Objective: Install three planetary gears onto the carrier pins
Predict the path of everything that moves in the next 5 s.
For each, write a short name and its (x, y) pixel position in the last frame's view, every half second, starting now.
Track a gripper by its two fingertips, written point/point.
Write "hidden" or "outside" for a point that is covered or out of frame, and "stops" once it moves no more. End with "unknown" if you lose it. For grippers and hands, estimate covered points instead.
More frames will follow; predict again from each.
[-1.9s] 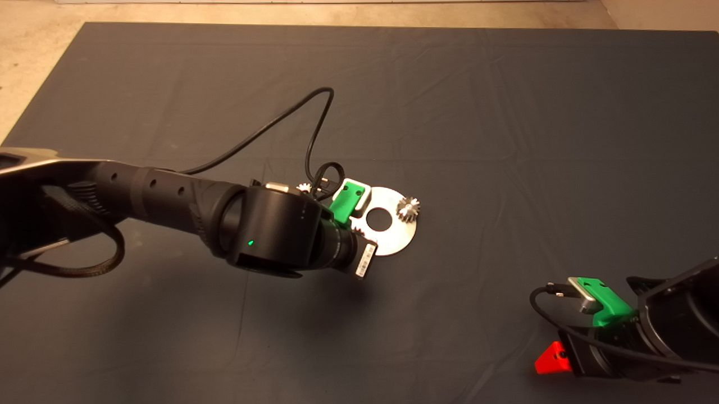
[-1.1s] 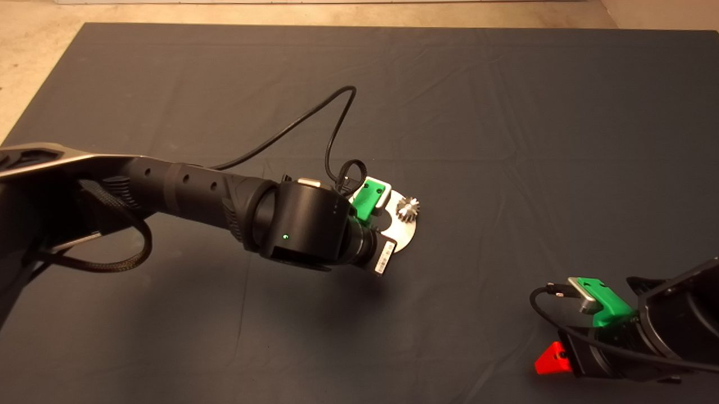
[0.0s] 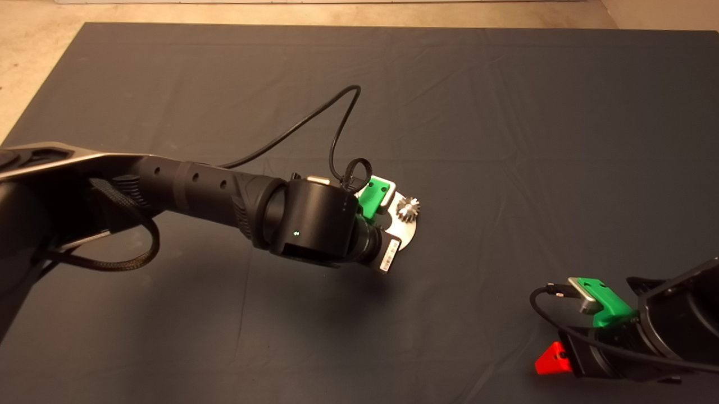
robot's left gripper: (367, 244)/(376, 248) (369, 245)/(378, 248) (368, 247)/(377, 251) (366, 248)/(375, 252) (368, 247)/(377, 250) (370, 247)/(378, 250) (370, 246)/(379, 250) (369, 246)/(381, 250) (367, 242)/(386, 250) (359, 243)/(381, 253) (320, 231)/(345, 242)

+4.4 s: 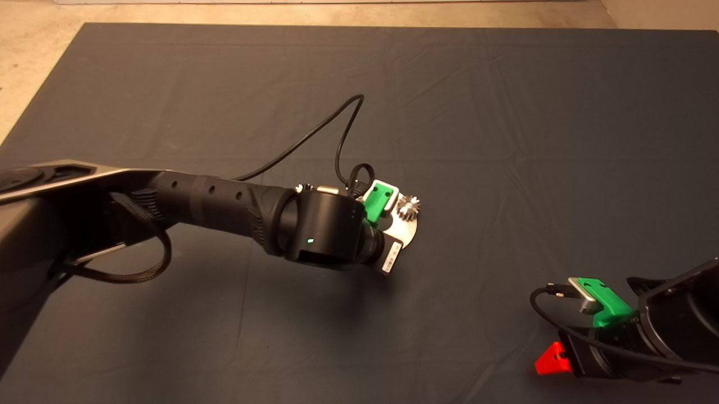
robot's left gripper: (365, 242)/(386, 251) (325, 233)/(351, 243) (301, 216)/(329, 228) (285, 202)/(311, 212) (282, 197)/(308, 207) (286, 194)/(312, 204) (285, 192)/(311, 200) (282, 189)/(309, 197) (290, 190)/(315, 196) stops

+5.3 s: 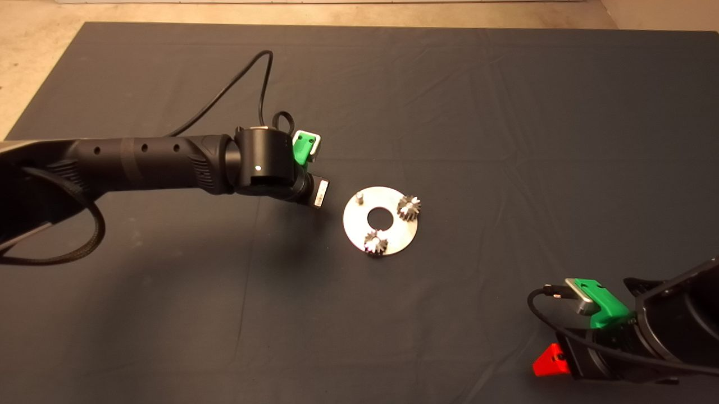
robot's left gripper: (295, 191)/(315, 196) (296, 191)/(313, 195) (297, 192)/(312, 195) (299, 195)/(311, 198) (303, 205)/(315, 208) (312, 193)/(324, 198) (341, 191)/(353, 196) (352, 193)/(364, 199) (354, 189)/(366, 194) (353, 196)/(365, 201) (351, 198)/(362, 202)

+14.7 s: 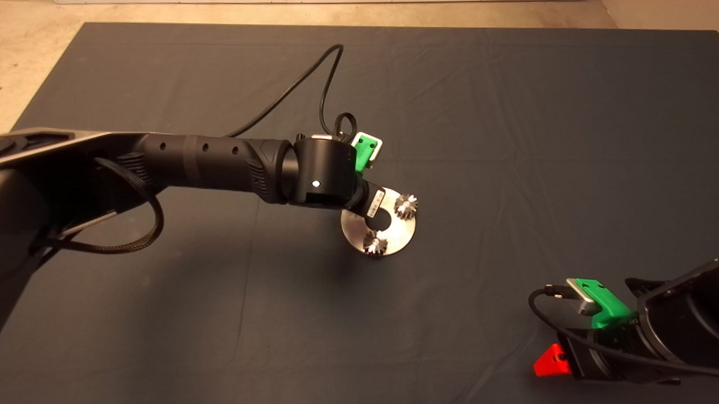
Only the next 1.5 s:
robot's left gripper: (349, 194)/(362, 199) (345, 192)/(364, 200) (343, 193)/(364, 202) (285, 248)/(310, 256)
robot's right gripper: (541, 373)/(594, 378) (541, 373)/(594, 378) (541, 373)/(594, 378) (533, 351)/(583, 353)

